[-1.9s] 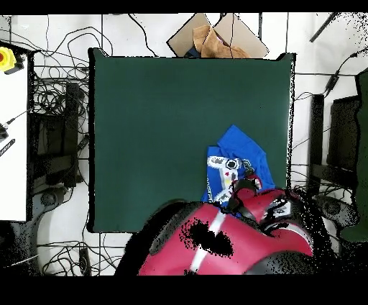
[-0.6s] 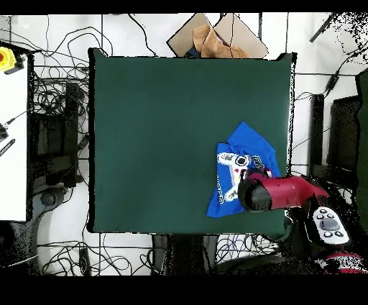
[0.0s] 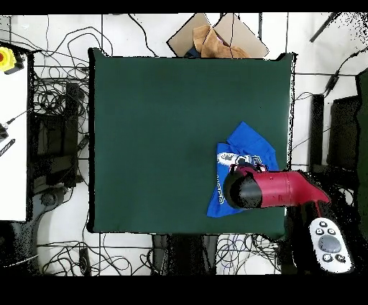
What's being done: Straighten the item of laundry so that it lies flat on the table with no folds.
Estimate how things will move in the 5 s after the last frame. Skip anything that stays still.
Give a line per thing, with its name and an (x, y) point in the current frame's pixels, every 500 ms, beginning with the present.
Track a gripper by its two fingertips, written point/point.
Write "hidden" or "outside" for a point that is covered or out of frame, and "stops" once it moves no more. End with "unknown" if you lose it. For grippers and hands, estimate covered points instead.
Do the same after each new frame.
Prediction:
gripper: (247, 166)/(247, 166) (222, 177)/(222, 177) (194, 190)/(194, 190) (182, 202)/(191, 199) (192, 206)/(202, 203) (204, 210)/(214, 208) (202, 214)/(212, 213) (203, 214)/(212, 213) (203, 214)/(207, 213) (204, 213)/(204, 213) (201, 209)/(201, 209)

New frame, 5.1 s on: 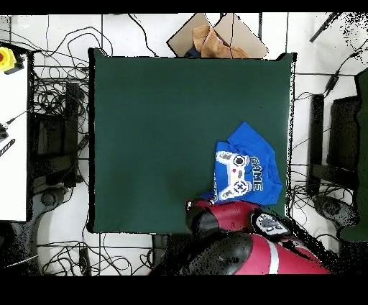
blue printed T-shirt: (244, 171) (240, 167) (237, 166) (225, 170) (209, 184) (191, 194) (184, 197) stops
gripper: (196, 200)/(196, 200) (189, 185)/(189, 185) (184, 182)/(184, 182) (168, 195)/(168, 195) (158, 221)/(158, 221) (141, 229)/(141, 229) (127, 230)/(127, 230) (128, 224)/(128, 224) (140, 217)/(144, 216) (141, 211)/(151, 209) (144, 207)/(154, 205)

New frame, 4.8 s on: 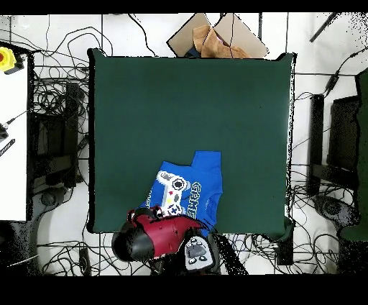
gripper: (143, 208)/(154, 206) (144, 204)/(155, 202) (151, 200)/(162, 198) (160, 196)/(171, 195) (161, 194)/(171, 193) (161, 193)/(171, 192) (163, 194)/(174, 193) (164, 193)/(174, 192) (164, 192)/(174, 191) (170, 191)/(180, 190) (170, 190)/(180, 189)

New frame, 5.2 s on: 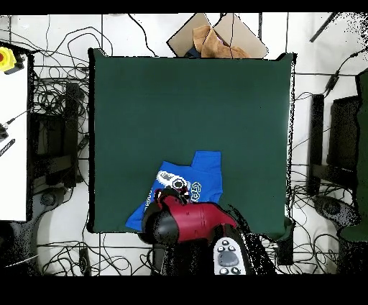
gripper: (170, 188)/(181, 187) (174, 188)/(185, 187) (176, 192)/(187, 191) (184, 195)/(194, 194) (189, 184)/(199, 184) (191, 180)/(201, 181) (193, 180)/(202, 180) (194, 179)/(202, 179) (199, 179)/(199, 179) stops

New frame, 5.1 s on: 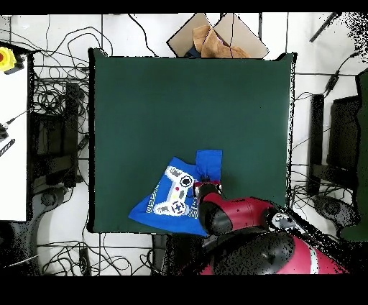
blue printed T-shirt: (185, 196) (188, 193) (200, 180) (213, 171) (214, 169) (210, 170) stops
gripper: (201, 178)/(201, 178) (202, 177)/(202, 177) (217, 162)/(217, 162) (237, 154)/(237, 154) (231, 153)/(233, 153) (211, 154)/(221, 152) (177, 159)/(187, 157) (177, 166)/(187, 165) (200, 168)/(210, 168) (221, 164)/(231, 165) (217, 147)/(227, 148)

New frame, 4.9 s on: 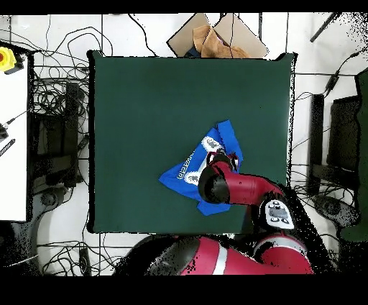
gripper: (214, 144)/(225, 145) (209, 138)/(219, 140) (213, 133)/(223, 134) (224, 127)/(234, 128) (234, 130)/(244, 131) (226, 144)/(236, 144) (226, 143)/(236, 142) (228, 149)/(237, 148) (238, 155)/(247, 154) (241, 155)/(250, 154) (244, 156)/(253, 155)

